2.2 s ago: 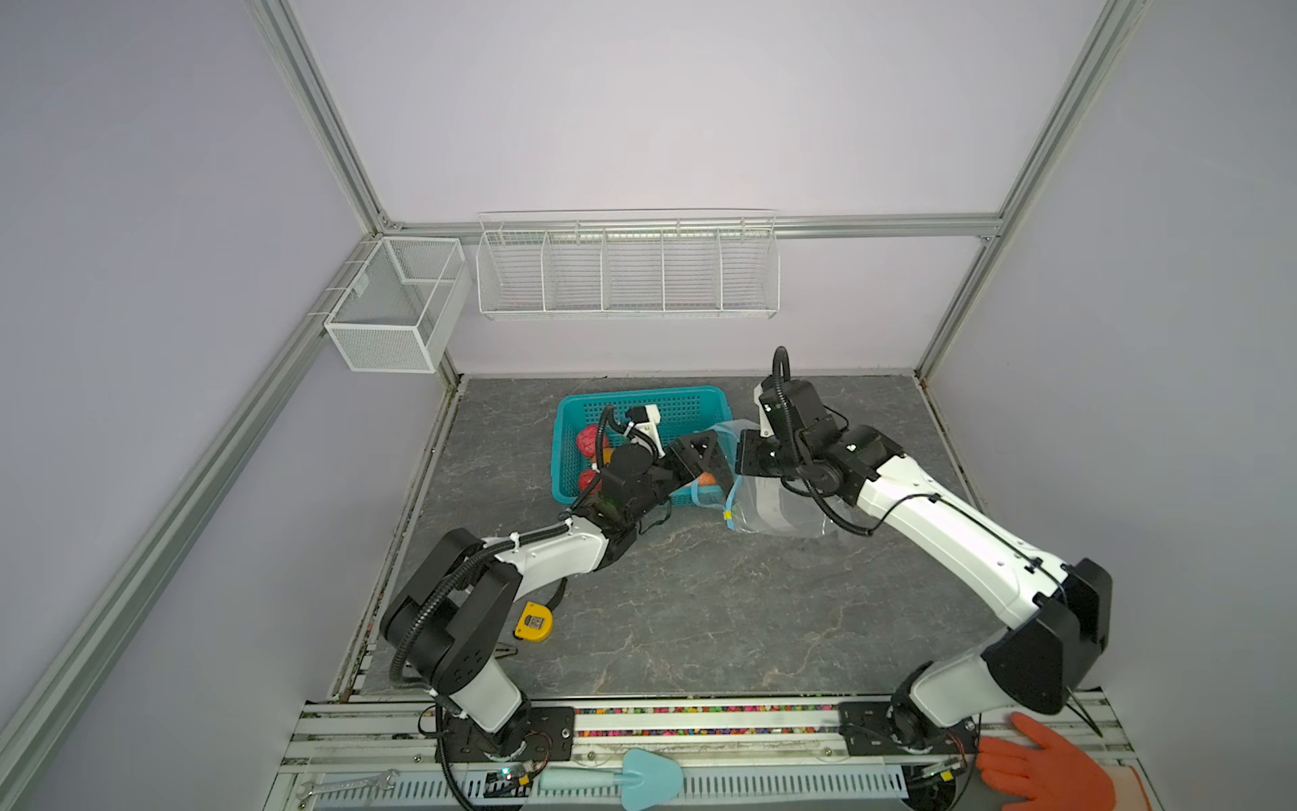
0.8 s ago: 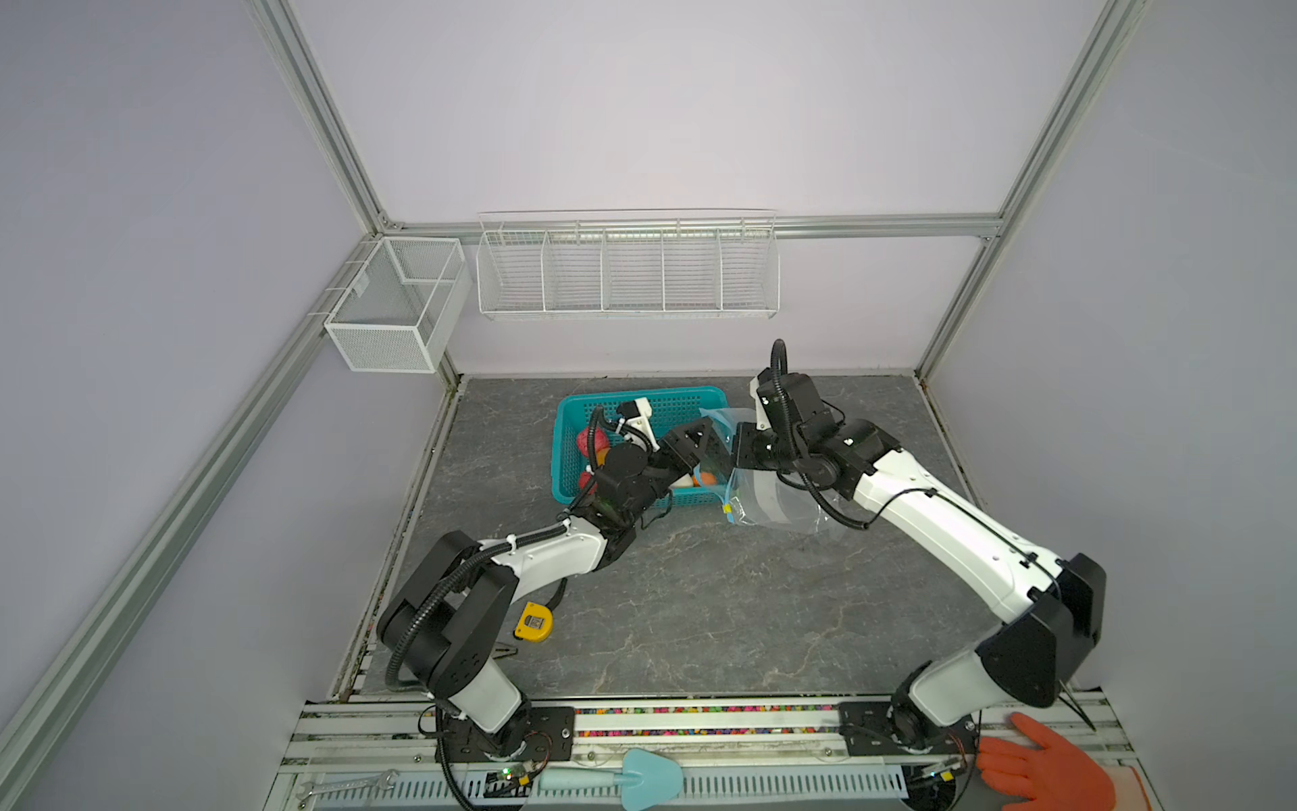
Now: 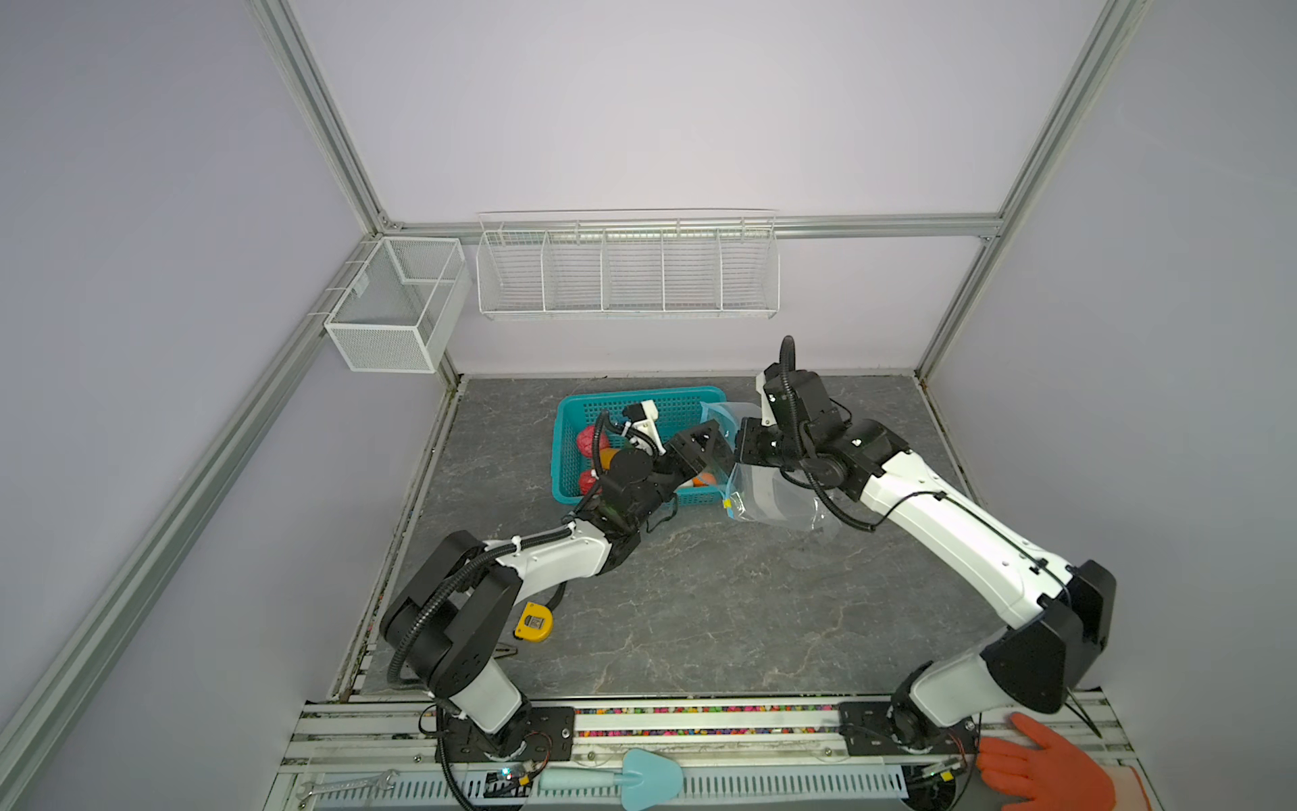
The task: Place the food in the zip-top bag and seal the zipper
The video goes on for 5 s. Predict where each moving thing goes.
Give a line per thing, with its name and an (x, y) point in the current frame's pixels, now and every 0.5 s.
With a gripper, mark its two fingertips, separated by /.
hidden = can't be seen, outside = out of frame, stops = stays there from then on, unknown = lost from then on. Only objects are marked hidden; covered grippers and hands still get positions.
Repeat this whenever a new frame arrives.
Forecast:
left gripper: (715, 424)/(726, 440) (715, 436)/(717, 468) (700, 438)/(702, 470) (720, 444)/(712, 468) (721, 450)/(713, 468) (708, 450)/(702, 469) (664, 447)/(657, 471) (634, 458)/(610, 474) stops

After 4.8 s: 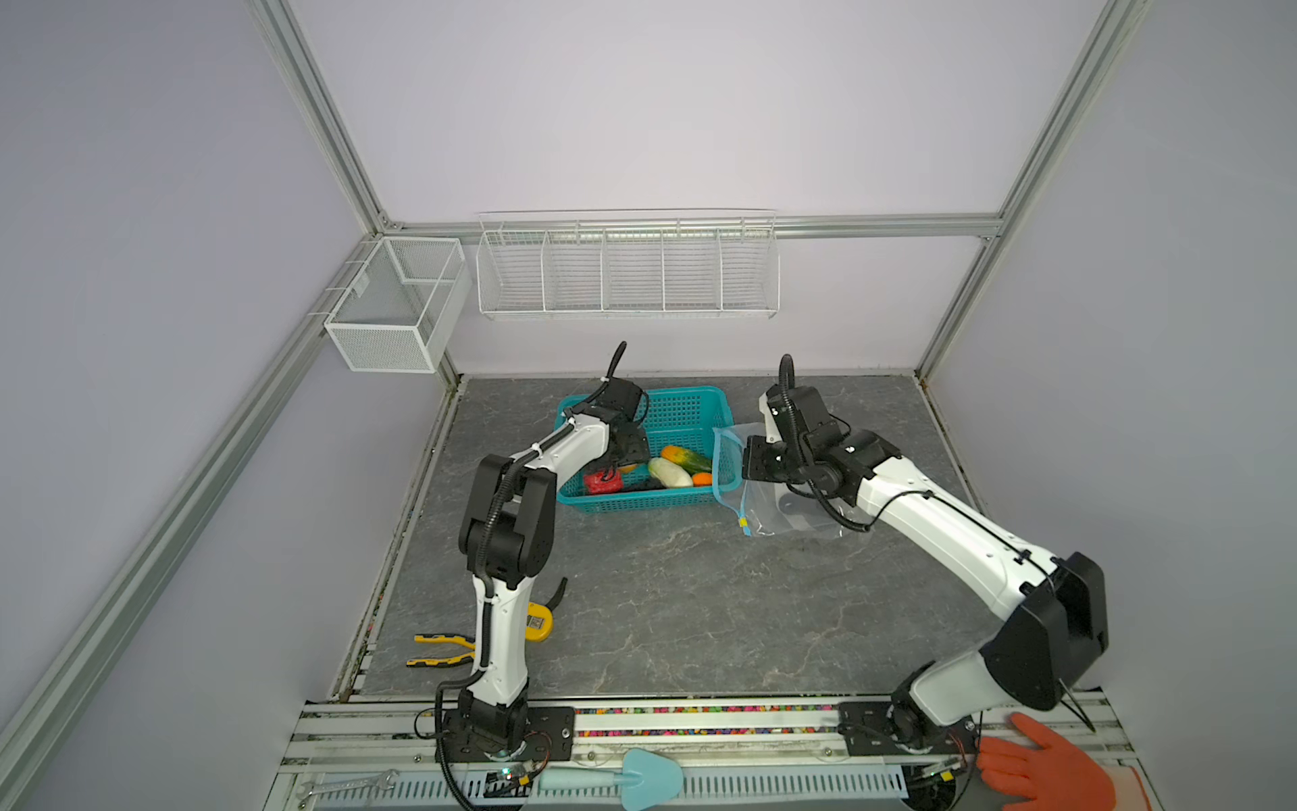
yellow-orange round fruit: (624, 462) (626, 462) (628, 460) (627, 458) (629, 452) (648, 444) (687, 444) (716, 450) (723, 460) (742, 482) (761, 492)
left gripper: (642, 460)/(614, 470) (644, 460)/(616, 468) (646, 458)/(618, 468) (645, 454)/(618, 466) (647, 447)/(623, 461) (662, 437)/(646, 455) (696, 435)/(687, 457) (726, 441)/(716, 463) (736, 451)/(723, 471) (741, 459)/(730, 483) (723, 451)/(713, 478)

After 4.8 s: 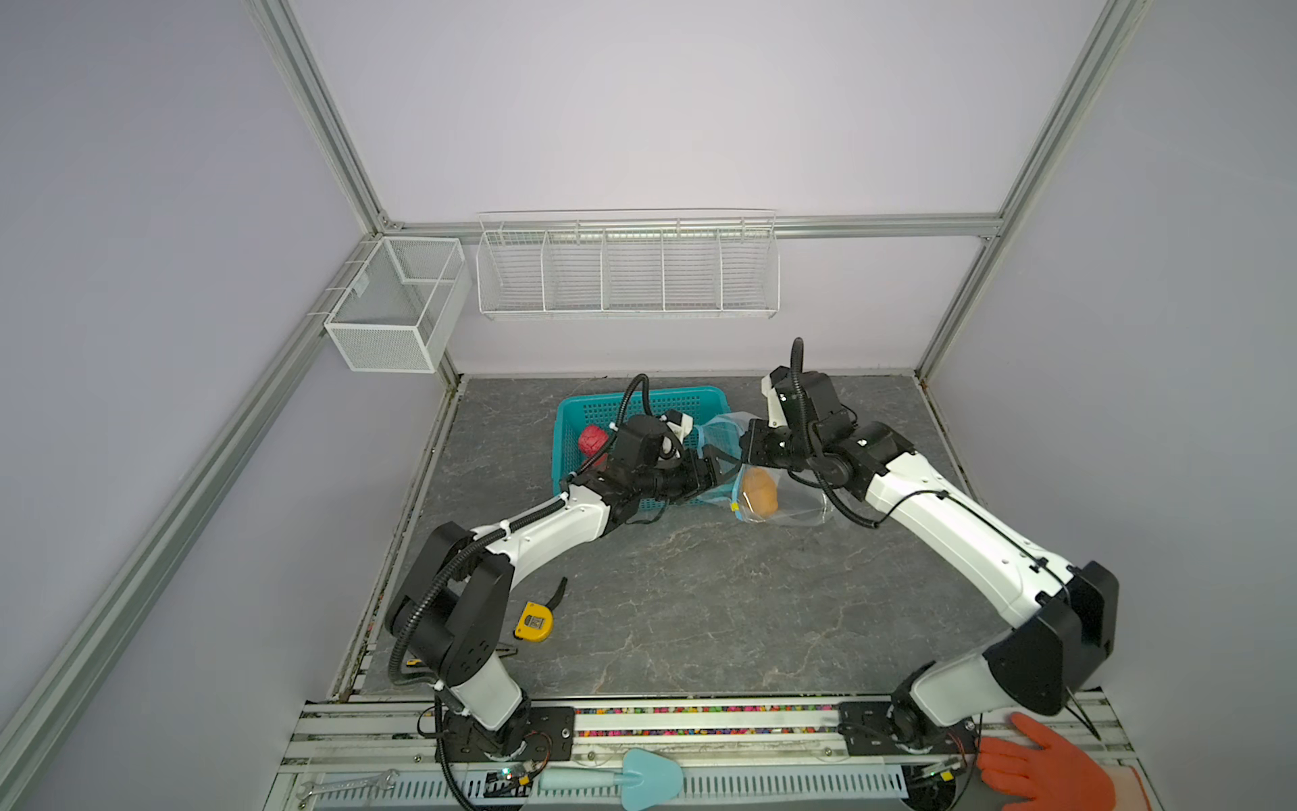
pinkish-red apple: (592, 440) hidden hidden hidden (594, 442) (595, 442) (610, 441) (627, 440) (668, 437) (688, 452) (696, 457)
left gripper: (740, 458)/(730, 487) (690, 438)/(680, 462) (645, 426)/(631, 444) (623, 440)/(595, 450) (611, 443)/(582, 451) (611, 444)/(585, 452) (625, 438)/(602, 451) (641, 432)/(621, 450) (676, 429)/(666, 449) (700, 444)/(687, 465) (708, 448)/(694, 469)

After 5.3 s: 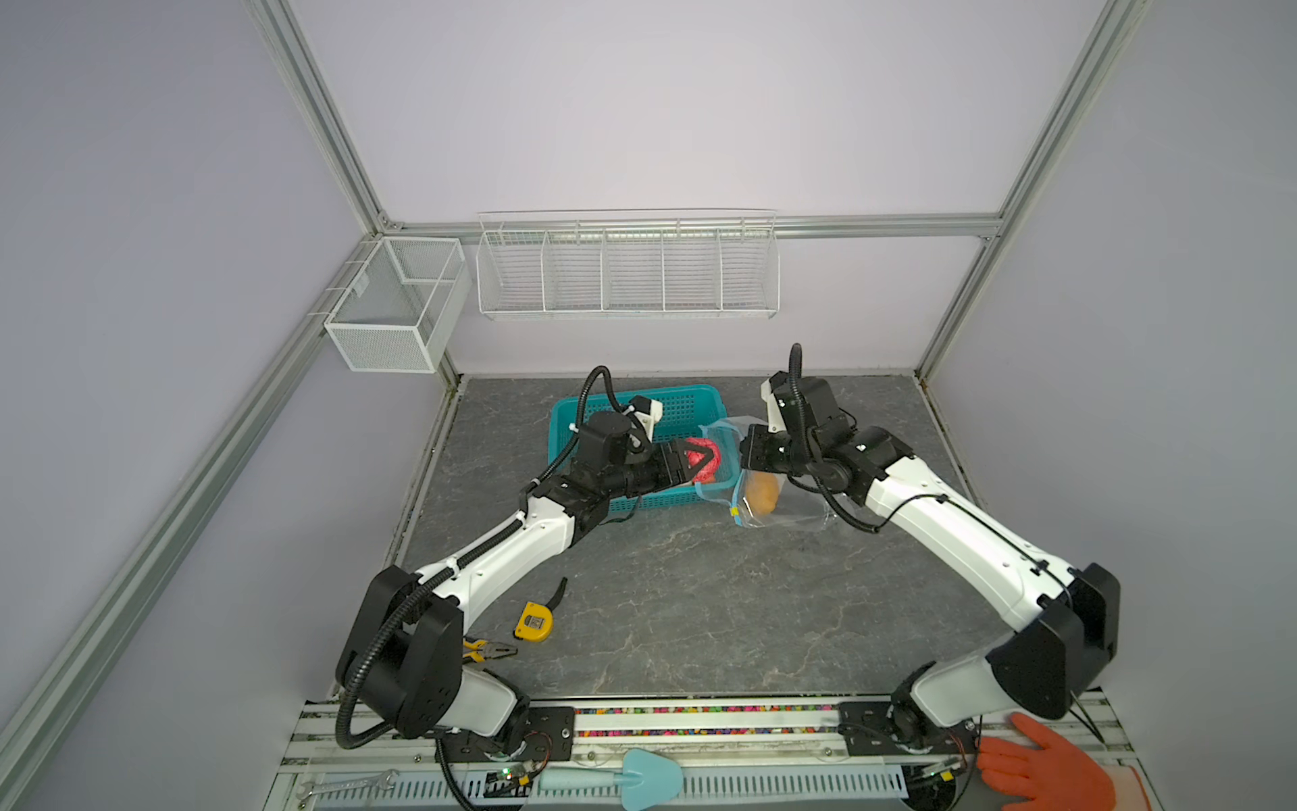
clear zip-top bag: (764, 474) (764, 474) (762, 474) (762, 474) (762, 473) (765, 471) (767, 470) (767, 470) (772, 468) (783, 452) (788, 445)
yellow-orange round fruit: (760, 493) (758, 493) (754, 493) (756, 494) (758, 493) (763, 489) (765, 489) (765, 489) (771, 487) (785, 476) (790, 476)
pinkish-red apple: (701, 460) (712, 471) (720, 474) (734, 483) (737, 486) (738, 481) (738, 481) (739, 482) (748, 480) (776, 480) (793, 489)
left gripper: (711, 452)/(699, 472) (722, 465)/(710, 483) (731, 468)/(718, 486) (737, 465)/(725, 492) (736, 463)/(724, 493) (720, 466)/(709, 491) (714, 470)/(706, 489) (710, 474)/(704, 486) (719, 471)/(717, 479) (748, 451)/(746, 459) (768, 438)/(766, 444)
right gripper: (742, 460)/(742, 466) (740, 460)/(740, 466) (738, 458)/(738, 465) (738, 458)/(738, 464) (739, 456)/(739, 463) (748, 453)/(748, 459) (751, 452)/(751, 458) (753, 452)/(753, 458) (754, 452)/(754, 458) (786, 442)/(786, 448) (810, 440)/(810, 446)

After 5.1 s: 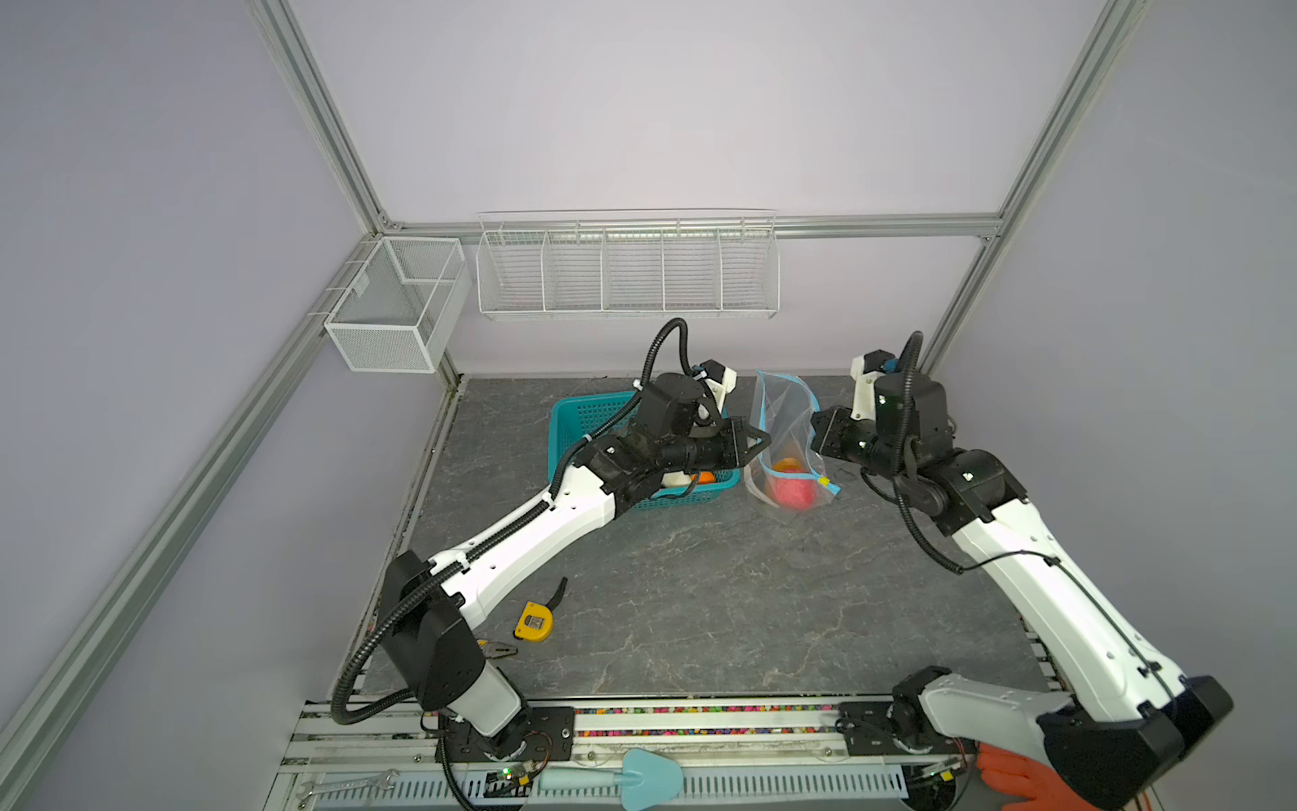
clear zip-top bag: (788, 444) (816, 454) (843, 464) (860, 476) (836, 495) (825, 501) stops
yellow-orange round fruit: (790, 476) (827, 497) (864, 518) (892, 537) (885, 546) stops
pinkish-red apple: (794, 491) (820, 504) (845, 518) (862, 531) (848, 538) stops
left gripper: (770, 436)/(768, 442) (791, 439)/(789, 445) (812, 442)/(810, 448) (822, 446)/(820, 453) (789, 458)/(785, 466) (754, 450)/(747, 471) (713, 438)/(706, 463) (696, 438)/(685, 462) (690, 453)/(674, 473) (681, 456)/(663, 476) (664, 454)/(646, 472)
right gripper: (813, 440)/(813, 446) (832, 447)/(832, 453) (850, 454)/(850, 461) (857, 462)/(857, 468) (817, 469)/(817, 475) (799, 470)/(799, 476) (793, 470)/(793, 476) stops

